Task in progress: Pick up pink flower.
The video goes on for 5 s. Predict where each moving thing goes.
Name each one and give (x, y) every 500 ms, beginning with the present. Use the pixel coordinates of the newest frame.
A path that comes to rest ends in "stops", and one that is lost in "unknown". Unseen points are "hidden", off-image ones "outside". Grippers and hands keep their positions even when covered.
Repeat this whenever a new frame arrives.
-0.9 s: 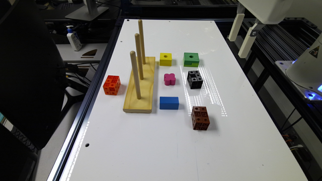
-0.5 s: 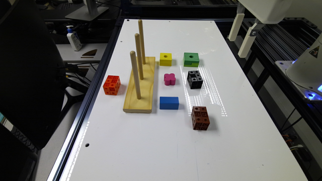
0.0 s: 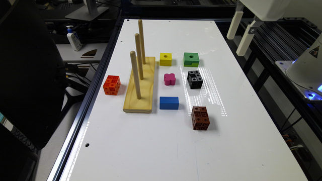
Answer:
gripper: outside (160, 2) (161, 15) (162, 27) (161, 28) (161, 31) (160, 42) (159, 48) (158, 50) (158, 54) (158, 55)

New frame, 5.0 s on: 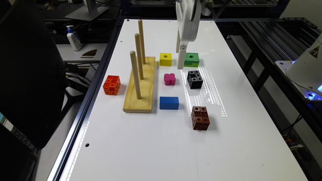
pink flower block: (170, 79) (170, 79) (170, 79) (170, 79) (170, 79) (170, 79) (170, 79) (170, 79) (170, 80) (170, 78) (170, 71)
gripper: (158, 55) (158, 57) (158, 59) (157, 63) (158, 65) stops

